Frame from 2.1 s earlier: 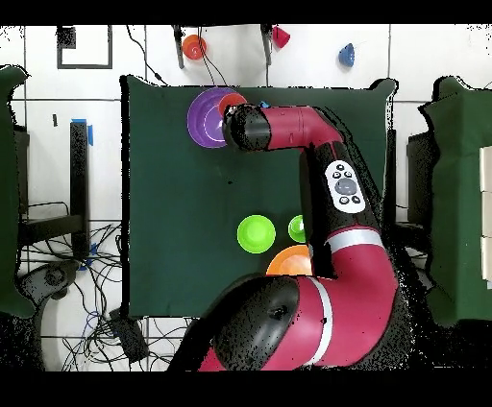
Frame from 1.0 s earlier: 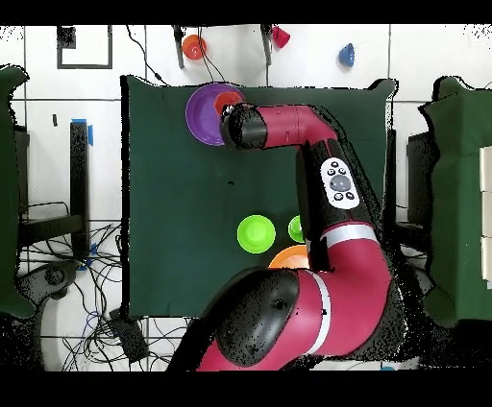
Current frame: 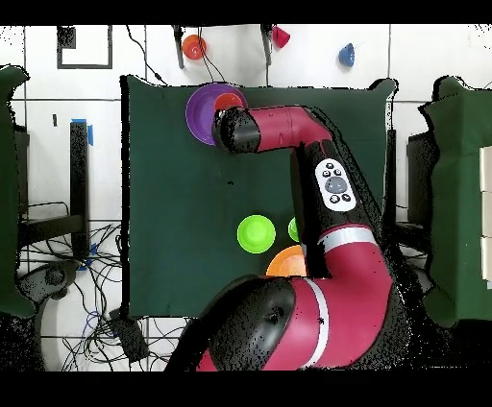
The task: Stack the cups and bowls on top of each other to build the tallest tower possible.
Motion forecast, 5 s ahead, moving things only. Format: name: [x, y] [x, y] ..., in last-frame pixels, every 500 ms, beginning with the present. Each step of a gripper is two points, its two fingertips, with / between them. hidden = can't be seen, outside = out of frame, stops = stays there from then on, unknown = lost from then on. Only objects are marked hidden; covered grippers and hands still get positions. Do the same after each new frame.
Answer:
gripper: [228, 116]/[242, 117] [214, 119]/[231, 120] [201, 126]/[219, 127] [195, 160]/[211, 160] [184, 193]/[200, 191] [181, 210]/[197, 208] [199, 208]/[215, 208] [226, 202]/[241, 204] [237, 194]/[252, 196] [231, 193]/[246, 194] [223, 197]/[238, 198]

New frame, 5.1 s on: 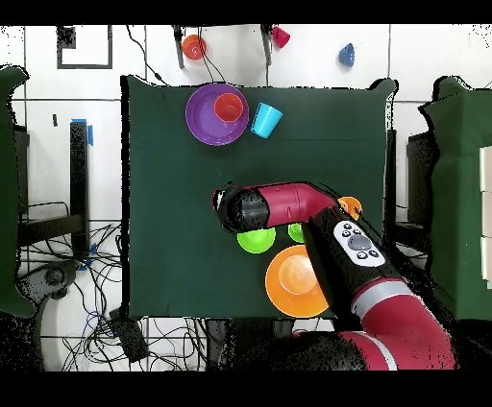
small green bowl: [256, 234] [256, 234] hidden hidden hidden hidden [256, 234] [257, 233] [260, 229] [258, 223] [256, 216]
gripper: [225, 197]/[239, 198] [238, 199]/[253, 200] [244, 206]/[260, 207] [238, 209]/[253, 209] [229, 210]/[244, 209] [229, 217]/[243, 217] [232, 225]/[246, 225] [235, 229]/[245, 229] [240, 226]/[240, 226] [240, 225]/[240, 225] [243, 220]/[243, 220]

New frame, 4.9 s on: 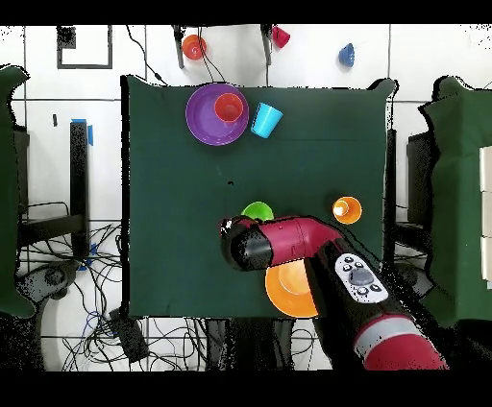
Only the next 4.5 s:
small green bowl: [257, 218] [251, 210] [204, 194] hidden [185, 235] [198, 243] [219, 239] [225, 223] [231, 214] [234, 214]
gripper: [242, 221]/[242, 221] [246, 214]/[246, 214] [234, 202]/[234, 202] [198, 187]/[198, 187] [155, 173]/[155, 173] [172, 177]/[172, 177] [181, 180]/[181, 180] [184, 178]/[184, 178] [195, 182]/[195, 182] [198, 188]/[198, 188]

